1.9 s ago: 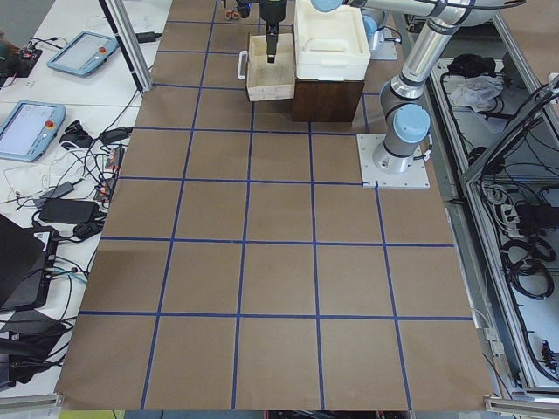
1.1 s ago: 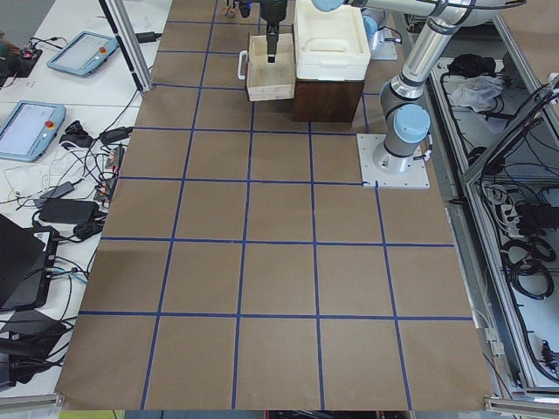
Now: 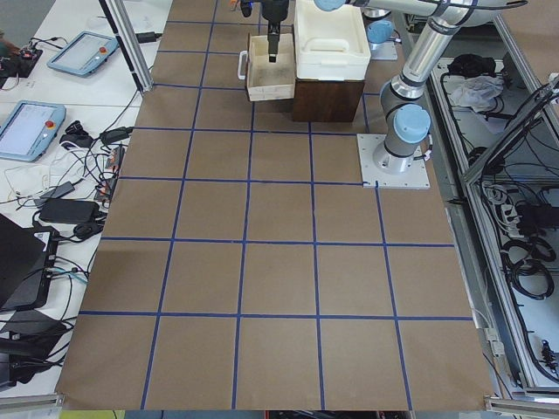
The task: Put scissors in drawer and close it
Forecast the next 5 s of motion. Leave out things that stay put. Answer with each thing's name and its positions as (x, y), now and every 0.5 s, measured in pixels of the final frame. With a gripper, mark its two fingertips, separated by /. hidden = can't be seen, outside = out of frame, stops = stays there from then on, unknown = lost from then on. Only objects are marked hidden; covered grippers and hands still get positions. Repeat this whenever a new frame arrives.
orange-handled scissors: (236, 2) (251, 25) (258, 38) (264, 51) (270, 64) (271, 70) stops
left gripper: outside (252, 24)/(256, 25) (257, 36)/(261, 37) (263, 48)/(267, 49) (269, 60)/(273, 62) (261, 45)/(272, 47) (255, 35)/(271, 38) outside outside outside outside
right gripper: (273, 62)/(273, 58) (275, 64)/(275, 59) (275, 64)/(275, 59) (275, 64)/(275, 59) (275, 64)/(275, 59) (275, 64)/(275, 59) (268, 63)/(268, 59) (255, 63)/(255, 58) (243, 65)/(243, 61) (230, 66)/(230, 63) (224, 73)/(224, 69)

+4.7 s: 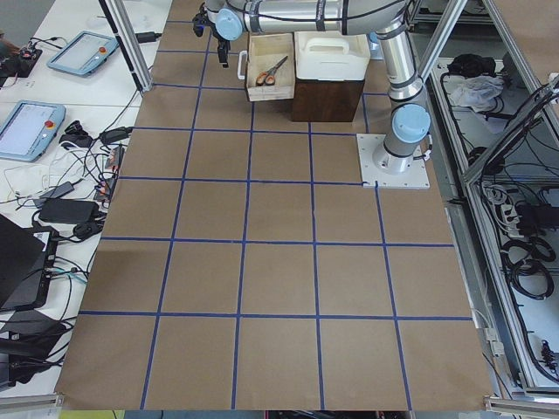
right gripper: (225, 67)/(225, 64) (223, 76)/(223, 72) (225, 80)/(225, 76) (230, 82)/(230, 79) (233, 82)/(233, 78) (236, 80)/(236, 77) (238, 79)/(238, 76) (237, 78)/(237, 74) (233, 77)/(233, 74) (235, 81)/(235, 77) (238, 82)/(238, 78)

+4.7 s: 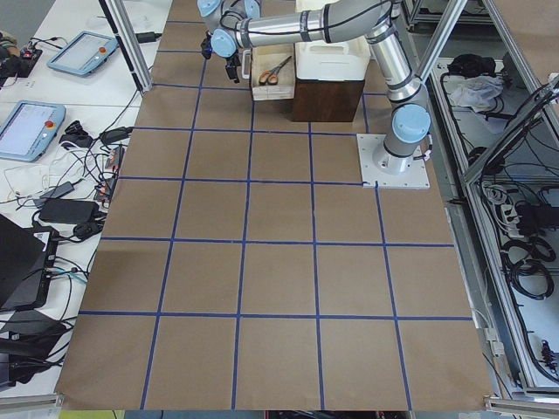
orange-handled scissors: (274, 72) (276, 72) (278, 72) (280, 72) (282, 71) (284, 71) (287, 71) (290, 71) stops
wooden drawer with white handle: (274, 66) (276, 66) (278, 66) (281, 66) (283, 66) (285, 66) (288, 65) (292, 65) stops
right gripper: (237, 83)/(237, 79) (239, 81)/(239, 77) (242, 79)/(242, 76) (245, 78)/(245, 74) (249, 77)/(249, 73) (255, 76)/(255, 73) (259, 76)/(259, 72) (263, 75)/(263, 71) stops

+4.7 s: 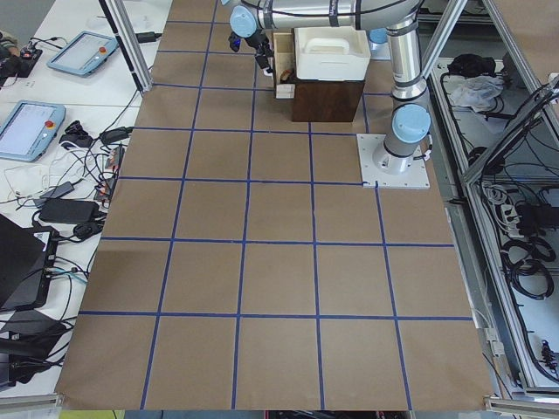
wooden drawer with white handle: (296, 65) (296, 65) (296, 65) (297, 65) (301, 65) (305, 65) (309, 65) (313, 65) stops
right gripper: (269, 73)/(269, 70) (264, 76)/(264, 72) (259, 78)/(259, 75) (256, 80)/(256, 76) (262, 79)/(262, 75) (268, 77)/(268, 74) (272, 77)/(272, 74) (277, 78)/(277, 74) (281, 78)/(281, 74) (274, 71)/(274, 68) (262, 63)/(263, 58)

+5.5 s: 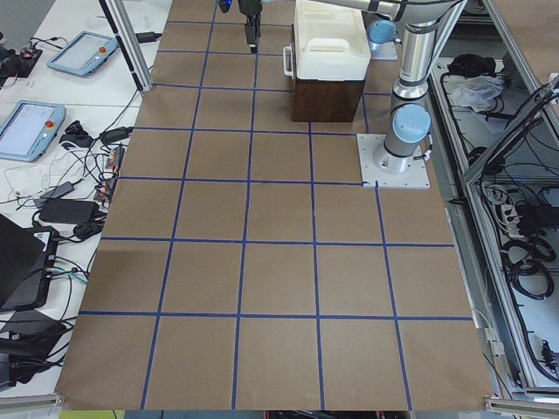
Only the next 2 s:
right gripper: (253, 53)/(255, 49) (260, 53)/(261, 48) (263, 52)/(264, 48) (266, 50)/(267, 46) (268, 48)/(269, 44)

